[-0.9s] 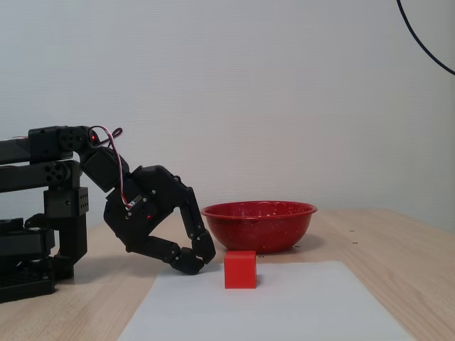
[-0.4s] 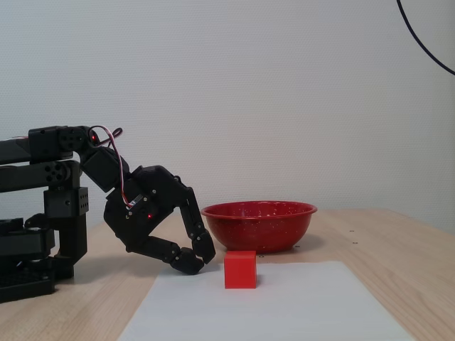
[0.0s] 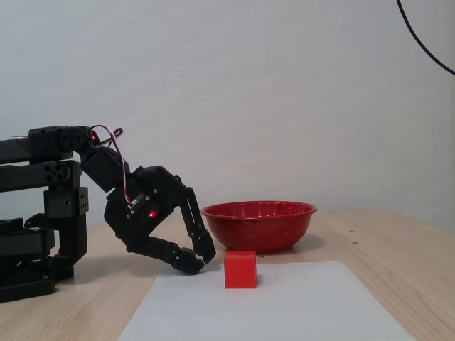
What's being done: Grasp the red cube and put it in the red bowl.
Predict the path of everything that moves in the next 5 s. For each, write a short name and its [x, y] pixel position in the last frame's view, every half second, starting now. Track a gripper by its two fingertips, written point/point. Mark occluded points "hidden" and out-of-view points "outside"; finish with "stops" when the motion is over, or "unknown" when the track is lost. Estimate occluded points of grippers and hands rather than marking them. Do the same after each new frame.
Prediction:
red cube: [240, 270] [240, 270] [240, 270] [240, 270] [240, 270] [240, 270] [240, 270] [240, 270] [240, 270] [240, 270] [251, 237]
black robot gripper: [202, 269]/[208, 263] [180, 273]/[189, 267] [186, 244]/[196, 239] [193, 235]/[223, 226] [186, 237]/[251, 222] [181, 256]/[264, 247] [194, 269]/[279, 260] [196, 276]/[277, 269] [200, 281]/[276, 275] [213, 281]/[274, 276] [229, 247]/[277, 241]

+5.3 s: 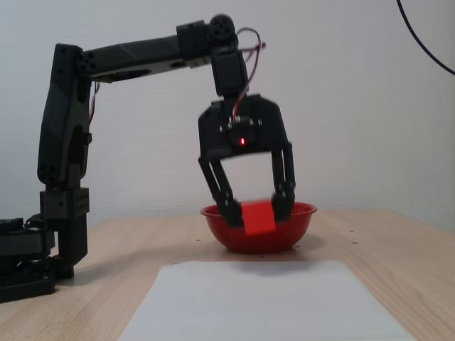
red cube: [258, 217] [257, 206] [255, 195] hidden hidden hidden hidden hidden hidden hidden hidden
black robot gripper: [239, 226]/[279, 220] [240, 216]/[275, 208] [241, 206]/[271, 196] [241, 202]/[269, 190] [241, 200]/[265, 188] [243, 186]/[251, 184] [239, 180]/[248, 176] [227, 206]/[237, 200] [216, 238]/[226, 230] [213, 253]/[222, 245] [208, 264]/[215, 257]

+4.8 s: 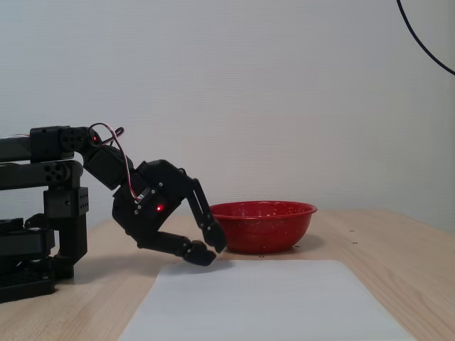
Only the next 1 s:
black robot gripper: [213, 261]/[220, 253] [202, 270]/[208, 264] [202, 270]/[208, 264]

